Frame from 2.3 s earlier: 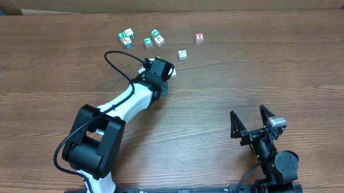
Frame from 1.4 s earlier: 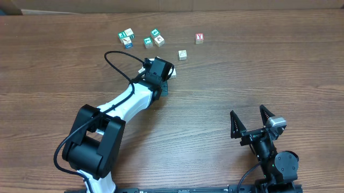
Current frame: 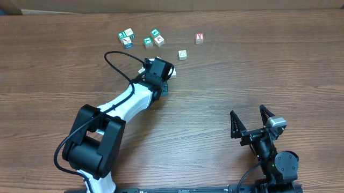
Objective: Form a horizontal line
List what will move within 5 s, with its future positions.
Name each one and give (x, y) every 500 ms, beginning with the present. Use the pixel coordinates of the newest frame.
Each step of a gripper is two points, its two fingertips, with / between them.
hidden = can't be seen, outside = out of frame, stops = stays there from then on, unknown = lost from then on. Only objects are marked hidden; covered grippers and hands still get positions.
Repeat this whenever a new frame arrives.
wooden block with blue side: hidden hidden hidden (150, 67) hidden hidden hidden hidden (140, 56) stops
robot's left gripper: (150, 85)/(156, 84) (147, 87)/(159, 87) (144, 64)/(165, 66) (144, 32)/(144, 32) (157, 70)/(157, 70) (143, 67)/(145, 67) (138, 63)/(142, 63) (136, 27)/(152, 26) (141, 34)/(158, 33) (143, 39)/(158, 38) (141, 41)/(153, 41)

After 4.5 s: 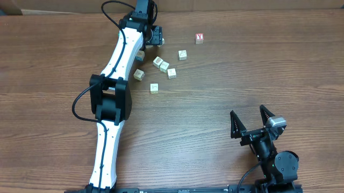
letter block with green and red faces: (148, 42) hidden hidden hidden hidden hidden hidden hidden hidden hidden (165, 106)
robot's left gripper: (143, 39)/(158, 38) (141, 41)/(153, 41) (142, 45)/(153, 44) (143, 44)/(148, 44) (140, 44)/(151, 43) (143, 41)/(148, 40) (133, 22)/(141, 21) (148, 43)/(157, 43) (172, 82)/(178, 82) (168, 93)/(174, 93) (161, 104)/(166, 104)

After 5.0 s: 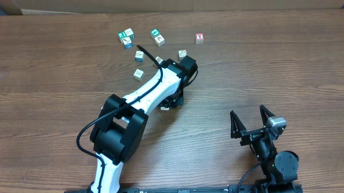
letter block with green and red faces: (165, 106) (155, 102) (145, 98) (135, 94) (140, 90) (140, 90) hidden (140, 90) stops
robot's left gripper: (161, 104)/(166, 104) (155, 110)/(159, 110) (137, 105)/(142, 105) (132, 93)/(138, 92) (132, 92)/(145, 92) (133, 94)/(145, 94) (125, 98)/(137, 99) (120, 91)/(122, 90) (130, 91)/(131, 91) (134, 91)/(134, 91) (136, 90)/(137, 90)

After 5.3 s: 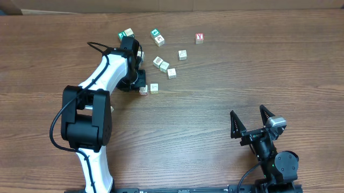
robot's left gripper: (137, 88)/(138, 88) (139, 88)/(139, 88) (141, 87)/(142, 87) (140, 90)/(140, 90) (144, 101)/(144, 101) (150, 101)/(150, 101) (147, 100)/(148, 100) (148, 97)/(148, 97) (144, 102)/(144, 102) (146, 68)/(146, 68) (148, 75)/(148, 75)

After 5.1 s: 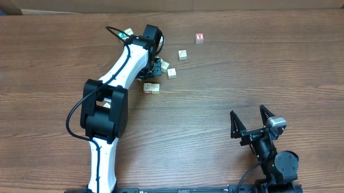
robot's left gripper: (148, 75)/(148, 75) (147, 79)/(148, 79) (147, 80)/(147, 80) (146, 80)/(147, 80) (146, 81)/(146, 81) (147, 76)/(147, 76) (152, 47)/(152, 47) (165, 70)/(165, 70) (170, 78)/(170, 78) (174, 81)/(174, 81) (161, 65)/(161, 65)

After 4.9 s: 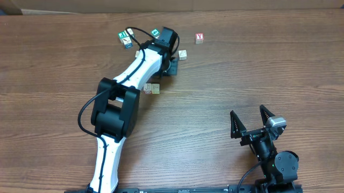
cream wooden picture block: hidden (139, 75) (139, 75) (139, 75) (132, 74) (117, 73) (113, 72) (112, 70) (112, 67) stops
wooden block with blue side: (140, 56) hidden hidden hidden hidden (133, 55) stops
robot's left gripper: (165, 69)/(166, 69) (143, 56)/(143, 56) (145, 54)/(145, 54) (143, 72)/(143, 72) (141, 72)/(141, 72) (114, 67)/(114, 66) (111, 62)/(112, 62) (114, 82)/(114, 82) (114, 60)/(114, 60) (119, 50)/(119, 50) (117, 51)/(121, 49)

